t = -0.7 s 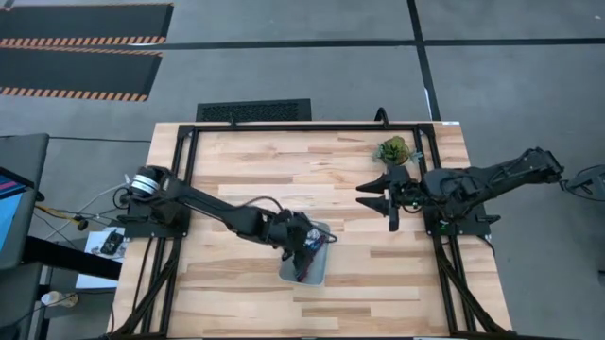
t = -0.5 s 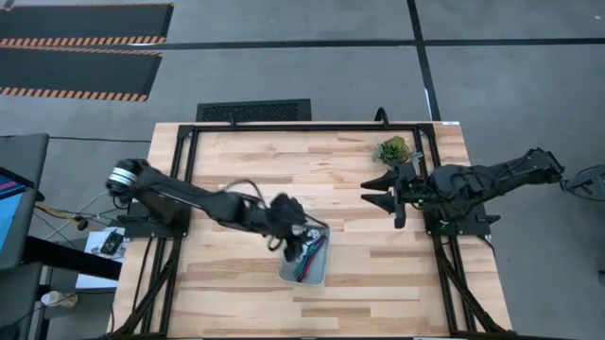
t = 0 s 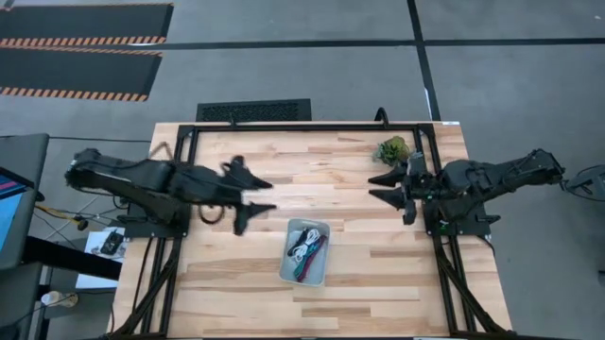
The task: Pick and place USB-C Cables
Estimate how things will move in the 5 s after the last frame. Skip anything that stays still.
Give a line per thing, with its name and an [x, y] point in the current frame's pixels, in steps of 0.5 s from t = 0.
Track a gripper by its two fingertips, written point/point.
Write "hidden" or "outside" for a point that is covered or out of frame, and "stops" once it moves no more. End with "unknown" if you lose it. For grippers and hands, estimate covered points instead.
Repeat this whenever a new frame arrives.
robot's left gripper: [275, 188]/[277, 206] [224, 164]/[223, 183] [231, 175]/[230, 192] [218, 171]/[215, 188] [211, 174]/[208, 191] [225, 193]/[220, 207] [235, 203]/[232, 217] [235, 205]/[232, 221] stops
robot's right gripper: [369, 193]/[368, 182] [397, 183]/[394, 172] [391, 202]/[387, 191] [408, 202]/[403, 189] [404, 204]/[399, 192] [396, 212]/[391, 201] [390, 218]/[386, 206] [380, 223]/[378, 211] stops

